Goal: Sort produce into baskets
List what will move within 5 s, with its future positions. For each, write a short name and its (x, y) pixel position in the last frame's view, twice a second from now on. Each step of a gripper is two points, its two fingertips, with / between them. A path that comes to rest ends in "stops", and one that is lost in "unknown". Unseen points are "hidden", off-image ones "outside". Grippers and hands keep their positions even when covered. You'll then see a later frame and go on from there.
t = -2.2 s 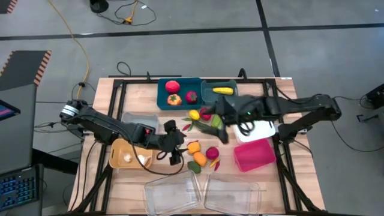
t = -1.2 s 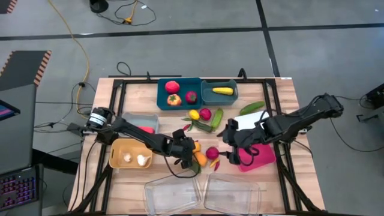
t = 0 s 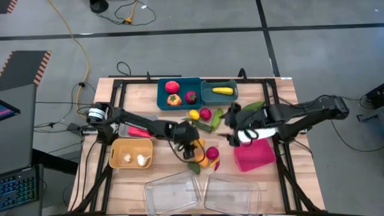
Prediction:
yellow-orange mango: (197, 144) (208, 124) (211, 128) (212, 133) (213, 133) (214, 132) (218, 136) (227, 148) (228, 159) (235, 153) (244, 139)
robot's left gripper: (196, 140)/(197, 147) (206, 121)/(207, 128) (208, 125)/(209, 132) (211, 131)/(212, 139) (213, 128)/(213, 136) (213, 127)/(213, 136) (209, 127)/(209, 138) (204, 127)/(204, 138) stops
robot's right gripper: (218, 135)/(219, 119) (218, 120)/(222, 105) (215, 136)/(216, 121) (213, 140)/(214, 125) (214, 139)/(214, 128) (214, 138)/(214, 129) (223, 138)/(225, 129) (228, 155)/(229, 146) (229, 172)/(228, 162) (237, 156)/(239, 146) (247, 135)/(251, 126)

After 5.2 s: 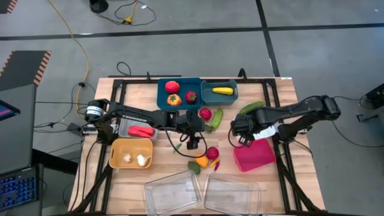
orange mango: (202, 160) (202, 160) (202, 160) (202, 161) (202, 161) (210, 155) (222, 144) (234, 133) (242, 127) (247, 124) (254, 123)
robot's left gripper: (204, 127)/(204, 137) (205, 133)/(203, 144) (203, 148)/(201, 158) (203, 153)/(200, 163) (201, 157)/(198, 167) (202, 158)/(199, 166) (204, 154)/(201, 162) (227, 131)/(226, 141) (243, 121)/(244, 130) (244, 118)/(247, 129) (242, 117)/(243, 129)
robot's right gripper: (247, 133)/(251, 124) (246, 132)/(251, 123) (246, 133)/(252, 121) (245, 133)/(251, 121) (244, 133)/(251, 121) (244, 133)/(251, 121) (245, 133)/(251, 121) (246, 121)/(254, 109) (243, 115)/(251, 105) stops

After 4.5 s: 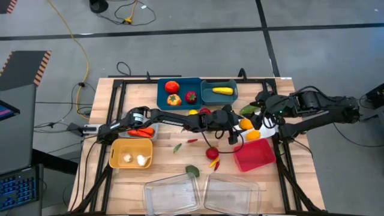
orange mango: (247, 124) (254, 123) (259, 122) stops
red onion: (212, 153) (212, 153) (212, 153) (212, 153) (212, 153) (212, 153) (213, 153) (212, 148) (209, 131) (198, 101) (188, 83)
robot's left gripper: (244, 118)/(247, 129) (242, 117)/(243, 129) (231, 131)/(229, 143) (229, 133)/(227, 145) (224, 138)/(221, 153) (216, 142)/(212, 156) (214, 147)/(210, 160) (214, 148)/(211, 157) (211, 124)/(208, 134) (194, 94)/(194, 104) (186, 79)/(187, 89)

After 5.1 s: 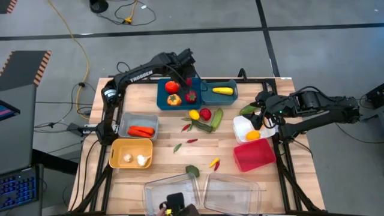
red onion: (187, 82) (184, 85) (183, 88) (183, 90) stops
light green gourd: (217, 119) (217, 119) (217, 119) (217, 119) (217, 119) (217, 119) (217, 119) (217, 119) (219, 121) (223, 126) (234, 140)
robot's left gripper: (185, 79)/(187, 88) (183, 78)/(186, 90) (182, 78)/(185, 90) (172, 59)/(175, 73) (163, 58)/(168, 71) (163, 59)/(168, 71) (165, 59)/(170, 71) (168, 62)/(172, 75) (168, 63)/(172, 77) (182, 83)/(181, 98) (200, 106)/(199, 121)
robot's right gripper: (242, 116)/(250, 105) (242, 115)/(250, 105) (241, 113)/(248, 101) (228, 103)/(233, 88) (223, 108)/(224, 93) (220, 118)/(215, 105) (221, 123)/(216, 112) (221, 124)/(216, 115) (219, 120)/(217, 113) (223, 130)/(223, 122) (248, 156)/(248, 147)

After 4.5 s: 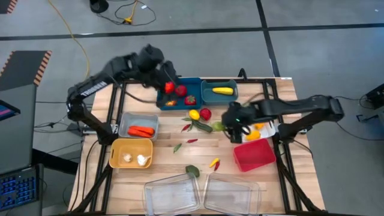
light green gourd: (223, 126) (234, 140) (246, 153) (249, 156) stops
robot's left gripper: (182, 83)/(181, 98) (200, 106)/(199, 121) (203, 114)/(202, 129) (204, 116)/(203, 131) (204, 116)/(203, 131) (204, 116)/(203, 131) (203, 109)/(203, 125) (201, 102)/(202, 118) stops
robot's right gripper: (223, 130)/(223, 122) (248, 156)/(248, 147) (253, 161)/(252, 150) (257, 158)/(257, 146) (249, 154)/(248, 143) (251, 118)/(251, 108) (255, 100)/(260, 92) (251, 103)/(259, 98) (252, 108)/(254, 101) (257, 110)/(258, 102) (254, 109)/(254, 102)

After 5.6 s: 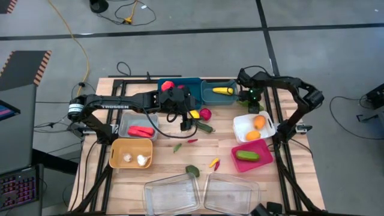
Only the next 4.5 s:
green gourd: (251, 105) (253, 103) (254, 109) (250, 129) (245, 148) (249, 155) (252, 155) hidden (249, 152) (249, 152)
robot's left gripper: (200, 103)/(201, 118) (200, 103)/(201, 118) (200, 103)/(201, 118) (199, 105)/(200, 120) (193, 111)/(194, 125) (191, 123)/(190, 138) (193, 129)/(191, 144) (194, 128)/(192, 143) (199, 123)/(197, 139) (194, 115)/(193, 132)
robot's right gripper: (253, 107)/(253, 103) (257, 104)/(258, 100) (259, 112)/(260, 107) (255, 136)/(257, 131) (251, 154)/(252, 149) (254, 157)/(255, 151) (256, 157)/(258, 148) (259, 156)/(261, 146) (248, 146)/(251, 136) (221, 140)/(222, 130)

